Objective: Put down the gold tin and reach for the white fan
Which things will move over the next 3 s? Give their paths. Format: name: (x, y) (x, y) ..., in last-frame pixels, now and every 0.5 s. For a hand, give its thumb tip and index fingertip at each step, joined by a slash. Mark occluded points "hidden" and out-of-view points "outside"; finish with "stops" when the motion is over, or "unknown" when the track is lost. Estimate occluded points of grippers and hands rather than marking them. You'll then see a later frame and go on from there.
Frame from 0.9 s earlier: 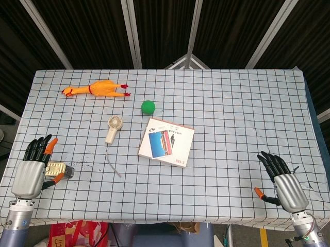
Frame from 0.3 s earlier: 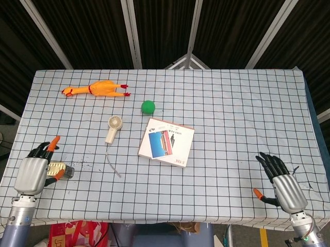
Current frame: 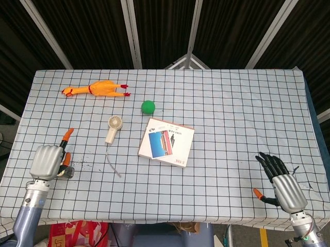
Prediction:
left robot hand: (69, 153)/(72, 129) (94, 144)/(100, 122) (105, 144)/(110, 125) (105, 145)/(111, 127) (105, 147)/(111, 128) (106, 147)/(112, 128) (104, 145)/(110, 124)

